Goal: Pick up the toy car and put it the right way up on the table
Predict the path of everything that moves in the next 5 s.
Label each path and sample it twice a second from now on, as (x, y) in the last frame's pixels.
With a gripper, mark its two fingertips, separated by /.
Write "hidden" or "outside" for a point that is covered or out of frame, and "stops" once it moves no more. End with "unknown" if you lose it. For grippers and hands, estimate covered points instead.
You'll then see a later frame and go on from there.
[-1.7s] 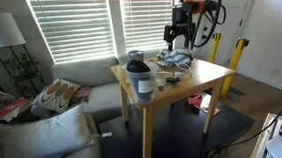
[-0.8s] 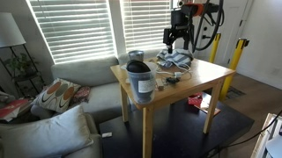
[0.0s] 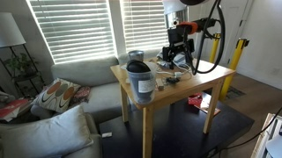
gripper: (187, 63)/(172, 69) (188, 64)/(173, 70) (183, 71)/(169, 77) (182, 72)/(169, 78) (183, 74)/(169, 81) (193, 74)/(178, 81) (193, 72)/(179, 78) (187, 73)/(174, 78) (183, 76)/(171, 82) (182, 79)/(171, 85) (178, 80)/(173, 83)

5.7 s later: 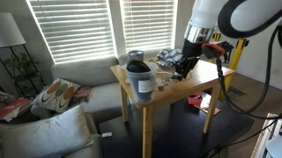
dark toy car: (178, 77) (191, 68) (197, 67) (206, 61) (211, 65) (215, 72) (215, 72) (212, 67) (205, 65) (201, 68) (203, 69)
gripper: (183, 78)/(179, 79) (199, 66)/(196, 67) (202, 67)/(199, 68) (215, 59)/(210, 58) (218, 66)/(213, 64) (223, 70)/(218, 68) (222, 70)/(217, 68) (220, 67)/(214, 65) (211, 62)/(205, 61) (205, 65)/(200, 63) (209, 65)/(196, 62)

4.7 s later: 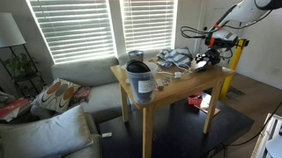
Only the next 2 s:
gripper: (206, 65)/(198, 63) (212, 64)/(196, 60) (221, 54)/(204, 51) (226, 43)/(207, 41) (228, 40)/(210, 41)

